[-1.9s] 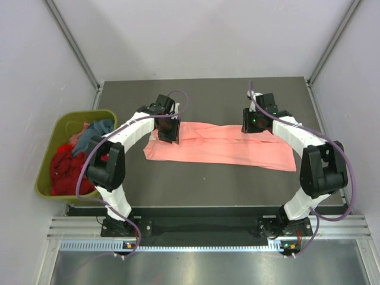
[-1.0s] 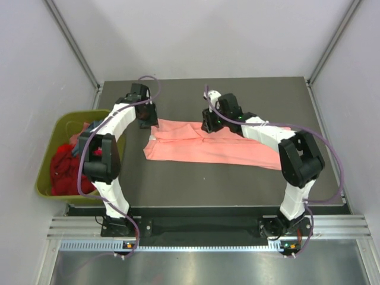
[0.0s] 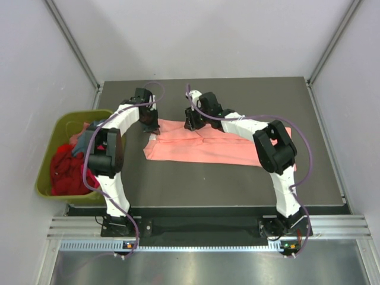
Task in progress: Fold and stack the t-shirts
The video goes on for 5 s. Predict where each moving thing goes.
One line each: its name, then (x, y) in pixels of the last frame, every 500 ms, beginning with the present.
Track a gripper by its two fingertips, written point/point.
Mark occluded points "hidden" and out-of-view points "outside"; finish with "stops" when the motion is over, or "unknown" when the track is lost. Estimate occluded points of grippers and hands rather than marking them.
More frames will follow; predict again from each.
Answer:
robot's left gripper: (159, 133)/(159, 133) (162, 134)/(162, 134) (164, 135)/(164, 135) (163, 139)/(163, 139) (163, 140)/(163, 140) (161, 138)/(161, 138) (160, 147)/(160, 147) (160, 152)/(162, 152) (161, 119)/(166, 119) (161, 123)/(165, 123) (162, 123)/(164, 123)
robot's right gripper: (184, 127)/(188, 125) (186, 128)/(190, 126) (184, 129)/(189, 126) (184, 129)/(189, 126) (185, 130)/(187, 129) (195, 135)/(195, 135) (197, 139)/(197, 139) (198, 143)/(199, 143) (223, 126)/(229, 125) (270, 131)/(275, 134) (285, 140)/(289, 144)

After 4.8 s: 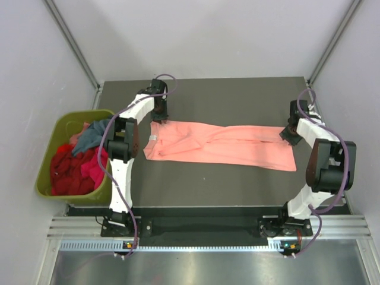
robot's left gripper: (161, 123)/(164, 123) (162, 122)/(163, 122) (159, 117)/(160, 117) (160, 118)/(162, 117) (167, 136)/(169, 136) (165, 138)/(167, 138) (165, 138)/(167, 138) (158, 132)/(161, 131) (167, 125)/(170, 124) stops
robot's right gripper: (285, 140)/(289, 143) (288, 143)/(288, 143) (288, 133)/(289, 133) (296, 133)/(300, 136) (290, 153)/(292, 155) (295, 156)/(295, 156) (294, 166)/(294, 166) (297, 150)/(300, 153) (291, 139)/(293, 142) (288, 136)/(291, 139) (289, 134)/(290, 137)

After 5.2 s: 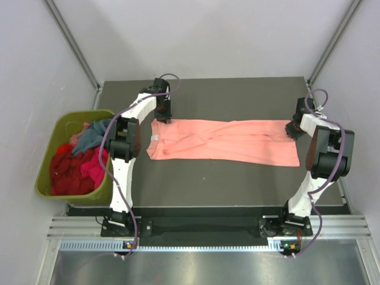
robot's left gripper: (166, 123)/(169, 123) (165, 122)/(168, 122) (164, 122)/(167, 122) (163, 120)/(165, 120) (165, 119)/(170, 119) (191, 138)/(196, 140) (192, 143)/(198, 146) (192, 146)/(192, 146) (187, 139)/(187, 139) (185, 141)/(187, 142) (181, 126)/(185, 127)
robot's right gripper: (289, 135)/(290, 136) (295, 131)/(295, 131) (294, 138)/(294, 138) (294, 143)/(294, 143) (294, 140)/(294, 140) (293, 140)/(293, 140) (292, 140)/(292, 140) (292, 140)/(292, 140) (293, 139)/(293, 139) (294, 141)/(294, 142) (296, 138)/(298, 140)

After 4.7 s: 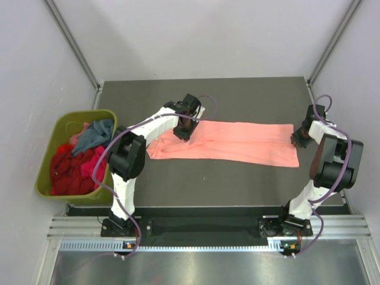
robot's left gripper: (182, 139)/(186, 141) (175, 123)/(178, 124) (169, 120)/(172, 120) (164, 130)/(168, 131) (164, 150)/(168, 150) (164, 147)/(164, 147) (165, 146)/(165, 146) (164, 140)/(164, 140) (159, 138)/(162, 138) (159, 145)/(163, 145) (164, 143)/(164, 143)
robot's right gripper: (294, 143)/(295, 145) (292, 132)/(294, 134) (289, 129)/(292, 132) (240, 114)/(246, 115) (195, 127)/(200, 127) (188, 134)/(193, 133) (191, 136)/(195, 135) (195, 138)/(195, 138) (195, 136)/(195, 136) stops

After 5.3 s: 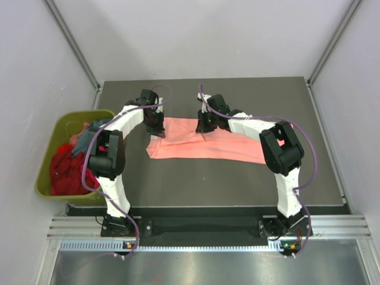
robot's left gripper: (165, 137)/(165, 137) (164, 129)/(164, 129) (161, 129)/(161, 129) (156, 124)/(159, 123) (164, 141)/(170, 140) (165, 145)/(167, 144) (162, 144)/(162, 144) (157, 133)/(161, 133) (161, 139)/(165, 139) (158, 130)/(162, 130) (156, 122)/(159, 122)
robot's right gripper: (196, 131)/(196, 131) (198, 125)/(198, 125) (194, 119)/(194, 119) (196, 120)/(196, 120) (195, 120)/(195, 120) (195, 121)/(195, 121) (197, 123)/(197, 123) (199, 128)/(201, 127) (197, 133)/(199, 133) (199, 137)/(201, 137) (201, 123)/(203, 123)

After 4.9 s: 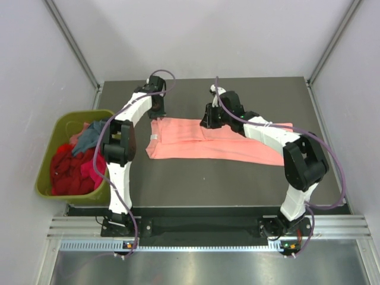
salmon pink t-shirt: (223, 141) (223, 140) (223, 135) (222, 132) (222, 132) stops
robot's left gripper: (157, 120)/(160, 119) (156, 118)/(156, 118) (163, 104)/(163, 104) (174, 84)/(175, 84) (166, 102)/(168, 101) (158, 126)/(160, 125) (156, 125)/(156, 125) (161, 108)/(161, 108) (166, 112)/(168, 111) (229, 161)/(231, 161) (253, 175)/(257, 174)
robot's right gripper: (201, 124)/(203, 124) (204, 125)/(206, 125) (214, 117)/(216, 117) (228, 115)/(230, 115) (242, 128)/(245, 128) (242, 129)/(245, 129) (242, 129)/(245, 129) (247, 127)/(251, 128) (259, 125)/(263, 125) (271, 127)/(276, 128) (280, 125)/(285, 127)

